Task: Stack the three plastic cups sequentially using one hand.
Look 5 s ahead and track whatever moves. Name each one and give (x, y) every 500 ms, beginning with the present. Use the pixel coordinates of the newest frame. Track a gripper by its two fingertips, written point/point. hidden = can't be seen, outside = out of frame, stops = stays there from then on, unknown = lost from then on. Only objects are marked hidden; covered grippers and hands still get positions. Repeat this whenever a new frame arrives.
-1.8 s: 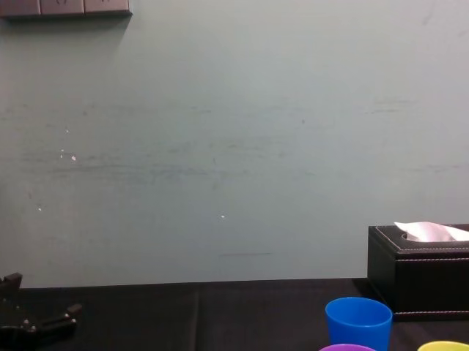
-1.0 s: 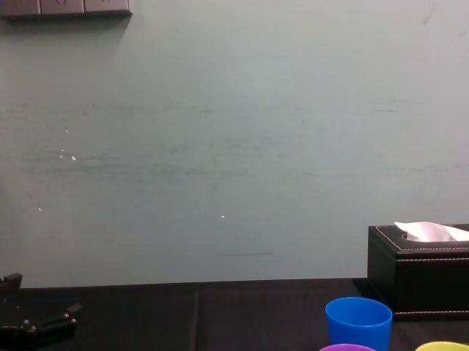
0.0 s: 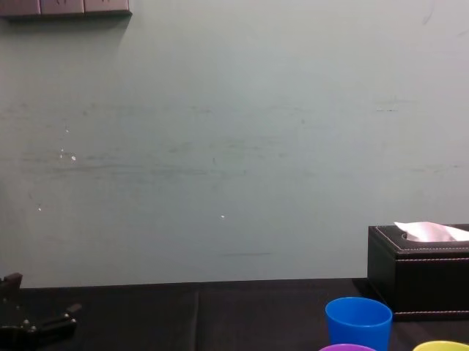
yellow plastic cup: (442, 347) (441, 346) (442, 332) (438, 298) (408, 256) (378, 251) (361, 265) (359, 277) (359, 293) (359, 305) (360, 303)
right gripper: outside outside (410, 342)/(451, 321) (403, 291)/(442, 272) (371, 234)/(408, 220) (342, 230)/(378, 217) (327, 246)/(361, 231) (325, 260)/(359, 243) (325, 278)/(360, 260) (325, 290)/(360, 272) (326, 289)/(361, 271)

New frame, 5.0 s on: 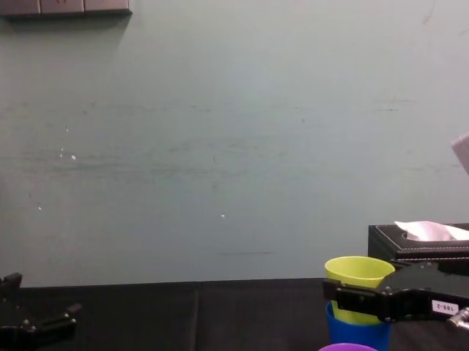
yellow plastic cup: (360, 303) (360, 303) (360, 309) (361, 314) (360, 320) (360, 326) stops
right gripper: (326, 289)/(361, 271) (326, 288)/(361, 271) (327, 295)/(362, 276) (328, 290)/(365, 270) (329, 280)/(369, 258) (330, 269)/(374, 245) (365, 305)/(409, 271) (390, 343)/(434, 326) outside outside outside

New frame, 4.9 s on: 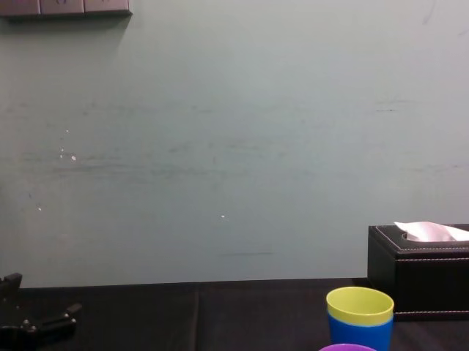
purple plastic cup: (348, 348) (348, 348) (348, 348) (347, 348) (346, 346) (360, 330) (368, 291) (373, 243) (368, 246) (363, 256) (362, 269)
right gripper: outside (317, 350)/(361, 350) (313, 350)/(357, 350) (311, 350)/(352, 350) (311, 350)/(348, 348) (320, 339)/(358, 321) (332, 276)/(369, 256) (339, 223)/(374, 206) (336, 228)/(370, 211) (331, 240)/(365, 222) (330, 253)/(364, 235)

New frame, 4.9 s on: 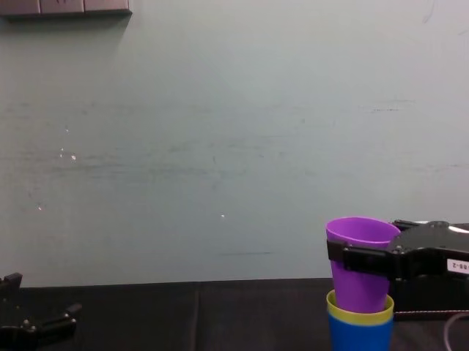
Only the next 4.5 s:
purple plastic cup: (362, 265) (361, 282) (361, 290) (362, 299) (361, 303) (360, 320) stops
right gripper: (330, 249)/(364, 232) (329, 268)/(363, 249) (330, 277)/(364, 258) (331, 286)/(365, 266) (329, 292)/(366, 270) (328, 287)/(372, 262) (360, 249)/(415, 227) (423, 264)/(468, 242) (432, 278)/(468, 255) (431, 276)/(468, 253)

